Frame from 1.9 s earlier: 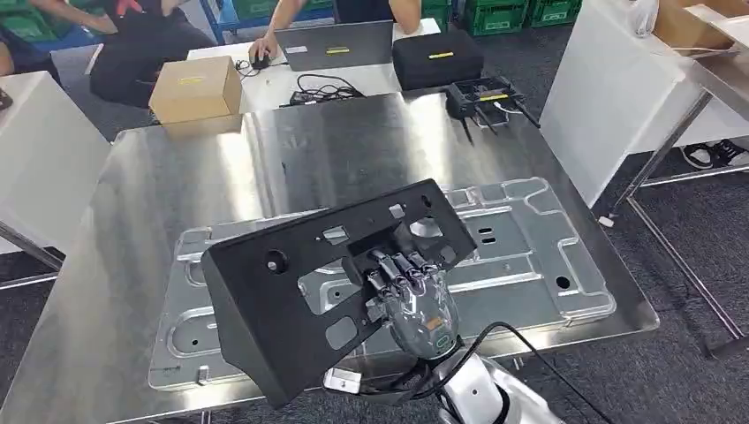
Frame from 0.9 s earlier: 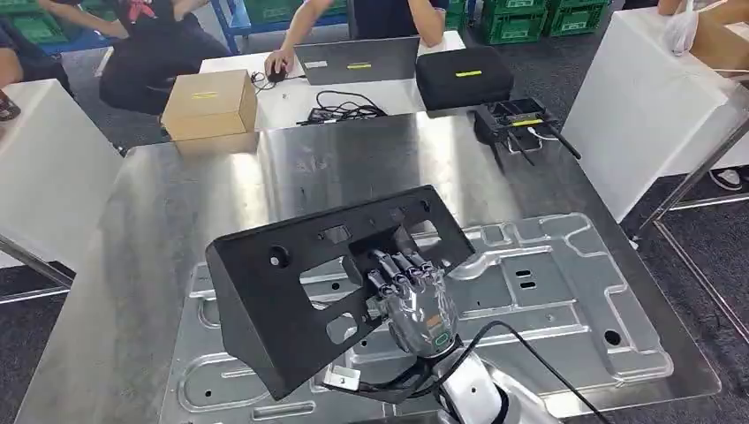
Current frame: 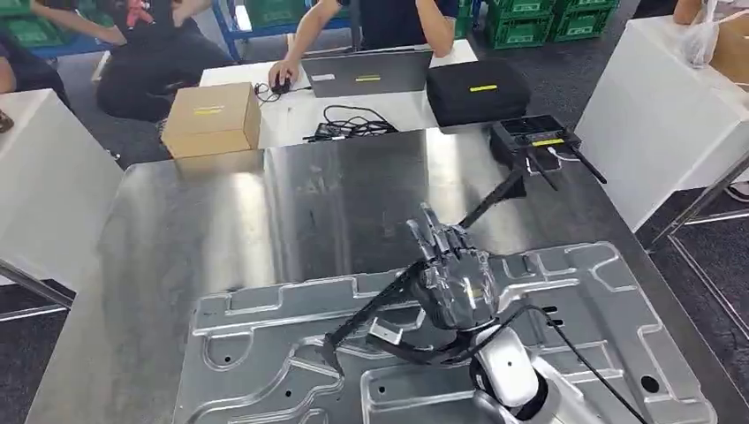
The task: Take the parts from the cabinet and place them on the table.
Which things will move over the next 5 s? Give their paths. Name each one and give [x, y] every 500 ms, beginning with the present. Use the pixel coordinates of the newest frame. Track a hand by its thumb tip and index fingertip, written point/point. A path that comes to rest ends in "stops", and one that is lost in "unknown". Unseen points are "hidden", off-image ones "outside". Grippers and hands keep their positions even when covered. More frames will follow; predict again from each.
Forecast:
black plastic bracket: [419, 265] [419, 260] [408, 273] [412, 274] [419, 312] [419, 308] [419, 305] [431, 291] [434, 261] [433, 228] [430, 199]
right robot hand: [413, 273]/[410, 221] [410, 271]/[412, 216] [413, 272]/[418, 219] [445, 246]/[456, 205] [442, 249]/[460, 208] [441, 252]/[456, 210] [440, 254]/[452, 212] [436, 255]/[449, 212] [434, 258]/[448, 215] [432, 257]/[446, 215] [431, 268]/[446, 228]

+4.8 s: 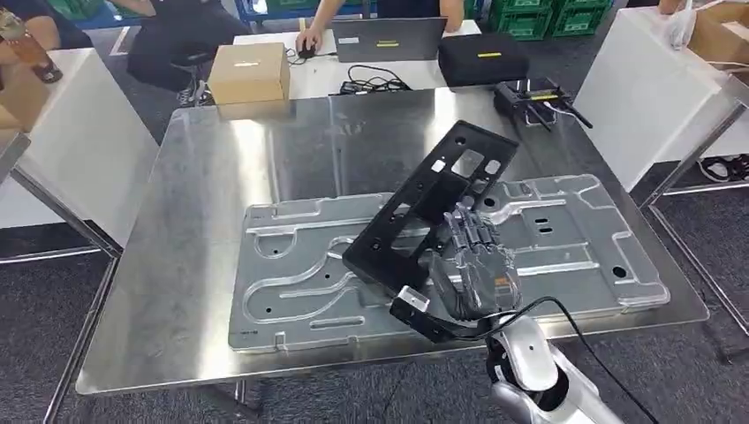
black plastic bracket: [432, 208] [427, 184] [423, 159] [410, 135] [410, 121] [404, 105] [412, 95] [453, 94] [510, 100] [566, 111] [624, 130]
right robot hand: [431, 257]/[446, 214] [431, 286]/[445, 249] [432, 316]/[445, 283] outside outside outside outside outside outside outside outside

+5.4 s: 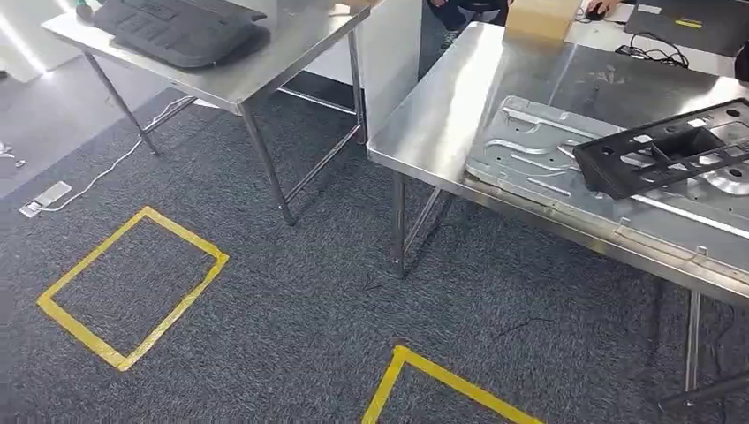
black plastic bracket: [676, 148] [713, 207] [735, 242] hidden hidden hidden hidden hidden hidden hidden hidden

